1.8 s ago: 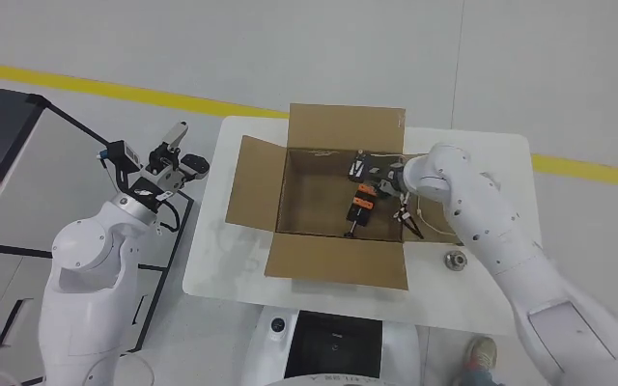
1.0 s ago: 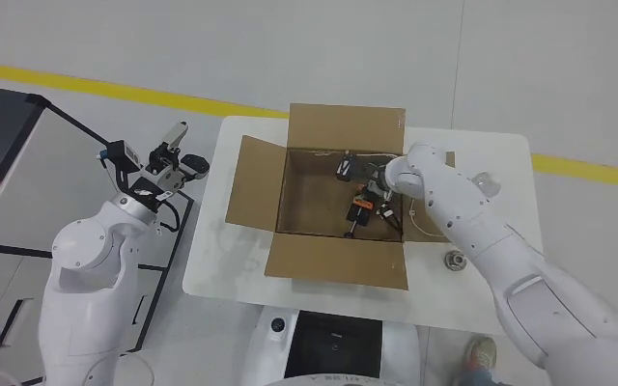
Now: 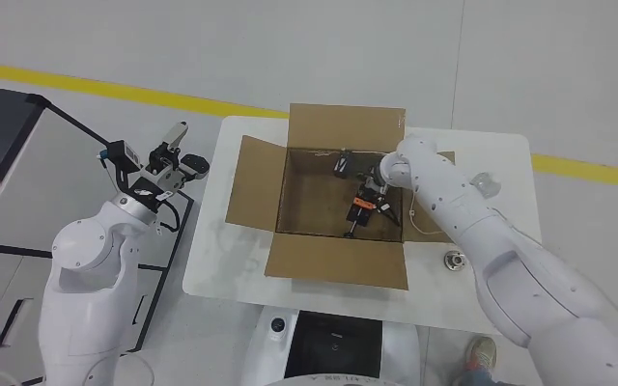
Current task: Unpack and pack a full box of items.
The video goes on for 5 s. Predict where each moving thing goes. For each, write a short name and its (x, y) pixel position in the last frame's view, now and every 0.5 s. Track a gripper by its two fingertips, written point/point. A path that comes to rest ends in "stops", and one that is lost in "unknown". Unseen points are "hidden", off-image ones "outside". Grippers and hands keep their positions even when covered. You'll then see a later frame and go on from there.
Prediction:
black and orange clamp: (361, 207) (361, 207) (357, 207) (352, 207) (354, 209) (354, 209) (354, 209) (353, 212) (344, 207) (339, 198) (352, 198)
robot's right gripper: (358, 192)/(363, 182) (358, 197)/(362, 188) (349, 194)/(351, 189) (343, 189)/(344, 187) (343, 187)/(343, 186) (351, 200)/(355, 182) (356, 205)/(360, 191) (358, 207)/(361, 197) (353, 200)/(354, 197) (338, 177)/(339, 173) (365, 183)/(366, 178)

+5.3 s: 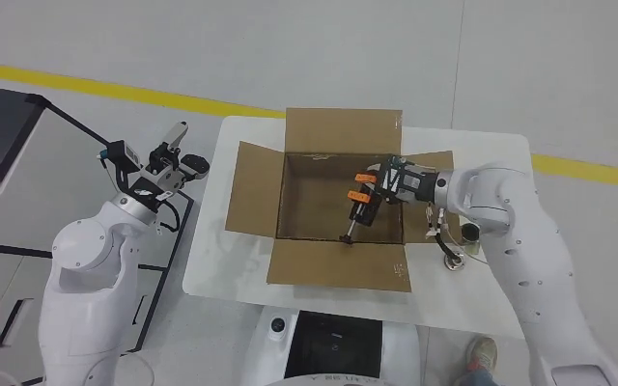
black and orange clamp: (364, 203) (369, 204) (338, 204) (340, 197) (335, 210) (338, 215) (340, 216) (339, 216) (337, 213) (331, 201) (352, 191)
robot's right gripper: (365, 182)/(366, 177) (369, 184)/(371, 180) (335, 184)/(336, 179) (338, 178)/(339, 173) (327, 193)/(328, 188) (339, 203)/(339, 199) (338, 209)/(340, 190) (341, 211)/(343, 194) (339, 204)/(339, 202) (331, 184)/(332, 182) (351, 178)/(351, 175)

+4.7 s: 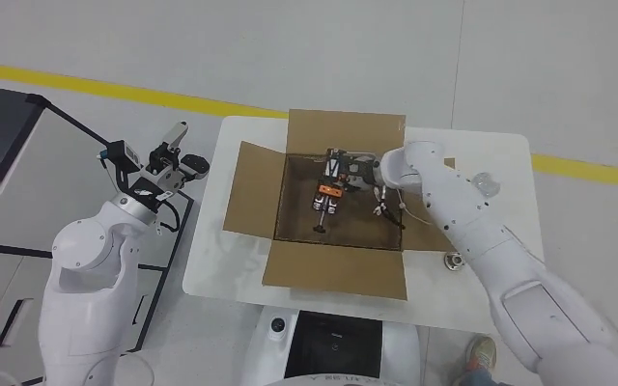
black and orange clamp: (329, 195) (367, 189) (389, 191) (410, 194) (443, 206) (492, 234) (502, 255) (502, 276) (491, 280) (478, 277) (474, 278)
robot's right gripper: (331, 179)/(332, 177) (376, 169)/(377, 166) (425, 169)/(427, 167) (425, 169)/(427, 167) (448, 178)/(450, 175) (511, 207)/(514, 205) (541, 241)/(544, 240) (529, 262)/(531, 261) (505, 267)/(507, 266) (491, 260)/(493, 259) (490, 268)/(492, 267)

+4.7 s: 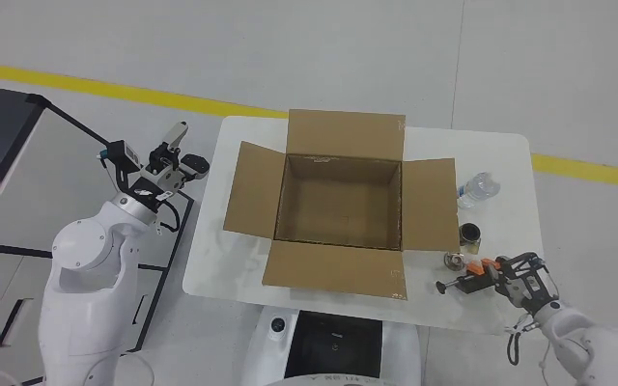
robot's right gripper: (489, 263)/(491, 262) (490, 270)/(492, 269) (489, 267)/(492, 266) (486, 266)/(497, 261) (488, 259)/(506, 252) (528, 248)/(554, 229) (533, 218)/(558, 185) (562, 195)/(616, 183) (499, 209)/(546, 198) (460, 196)/(504, 189) (446, 189)/(491, 182)

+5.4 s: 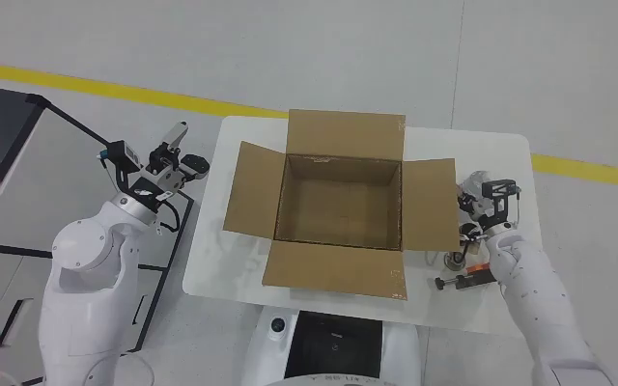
clear plastic water bottle: (473, 188) (486, 179) (499, 170) (478, 168) (434, 170) (389, 176) (345, 197) (334, 204) (330, 205) (313, 207) (305, 209)
robot's right gripper: (447, 185)/(484, 179) (452, 181)/(474, 178) (467, 176)/(490, 173) (502, 158)/(530, 148) (392, 185)/(408, 165) (382, 180)/(395, 168) (329, 209)/(342, 199) (320, 213)/(334, 210) (319, 212)/(333, 209) (307, 212)/(332, 206) (309, 196)/(329, 178)

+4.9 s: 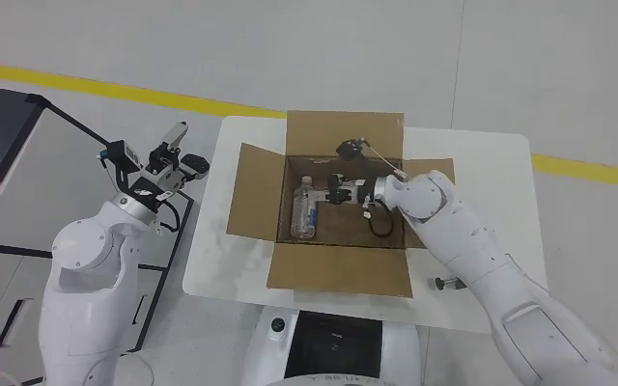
robot's right gripper: (306, 197)/(328, 184) (376, 181)/(414, 150) (447, 200)/(495, 193) (424, 213)/(467, 203) (527, 251)/(590, 253) (536, 248)/(598, 251) (525, 256)/(584, 257) (515, 255)/(520, 255) (506, 255)/(507, 255) (491, 261)/(504, 259) (486, 263)/(502, 260)

